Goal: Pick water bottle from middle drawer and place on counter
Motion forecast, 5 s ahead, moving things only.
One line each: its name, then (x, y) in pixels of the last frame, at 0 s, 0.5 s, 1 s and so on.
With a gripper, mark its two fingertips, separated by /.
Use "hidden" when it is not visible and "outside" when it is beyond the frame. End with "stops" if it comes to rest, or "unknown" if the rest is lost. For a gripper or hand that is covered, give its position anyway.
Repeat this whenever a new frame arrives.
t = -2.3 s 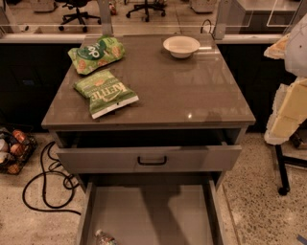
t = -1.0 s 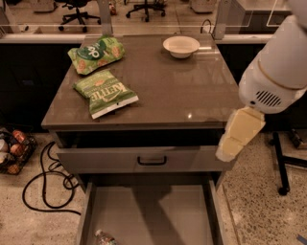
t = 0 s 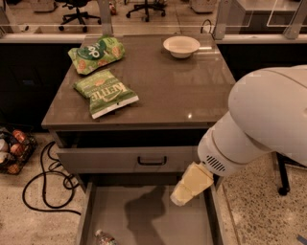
robot gripper with yellow fingers: (176, 201)/(204, 151) (159, 213)/(186, 168) (143, 224)/(168, 186) (126, 238)/(150, 205) (114, 243)/(136, 221) (107, 243)/(130, 227) (109, 243)/(131, 225) (113, 243)/(132, 226) (112, 243)/(130, 229) (107, 243)/(124, 233) (104, 243)/(121, 238)

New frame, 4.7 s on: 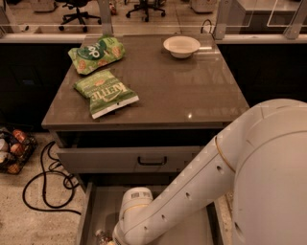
clear plastic water bottle: (109, 242) (109, 242) (109, 242) (109, 242) (109, 243) (108, 243) (108, 243) (108, 243) (107, 243) (114, 241) (126, 237)
robot gripper with yellow fingers: (105, 243)/(122, 234) (103, 243)/(120, 238) (102, 243)/(118, 238) (101, 243)/(117, 239) (102, 243)/(116, 240) (103, 243)/(116, 241) (105, 243)/(115, 243) (106, 243)/(115, 243) (106, 243)/(116, 243) (109, 243)/(121, 238) (117, 242)/(132, 231)

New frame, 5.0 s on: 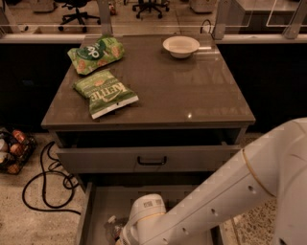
clear plastic water bottle: (126, 237) (143, 231) (158, 224) (175, 217) (178, 214) (178, 209) (179, 198) (190, 179) (201, 158) (207, 140) (215, 123)
robot gripper with yellow fingers: (117, 242)/(132, 231) (133, 236)/(149, 223) (147, 228)/(164, 212) (164, 219)/(180, 204) (168, 215)/(184, 201) (168, 211)/(184, 197) (170, 201)/(187, 185) (180, 182)/(197, 166) (191, 161)/(210, 145) (196, 142)/(218, 128) (203, 125)/(227, 113)

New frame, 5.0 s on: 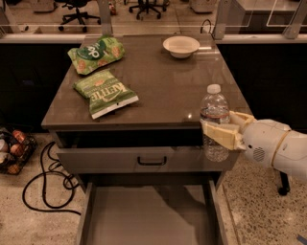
clear plastic water bottle: (215, 123) (217, 116) (211, 104) (204, 91) (201, 78) (199, 66) (195, 63) (192, 63) stops
robot gripper with yellow fingers: (203, 125)/(227, 113) (204, 118)/(230, 106) (199, 108)/(224, 95) (193, 95)/(217, 82) (190, 83)/(214, 71) (188, 70)/(211, 59) (185, 67)/(208, 57) (182, 67)/(204, 59) stops

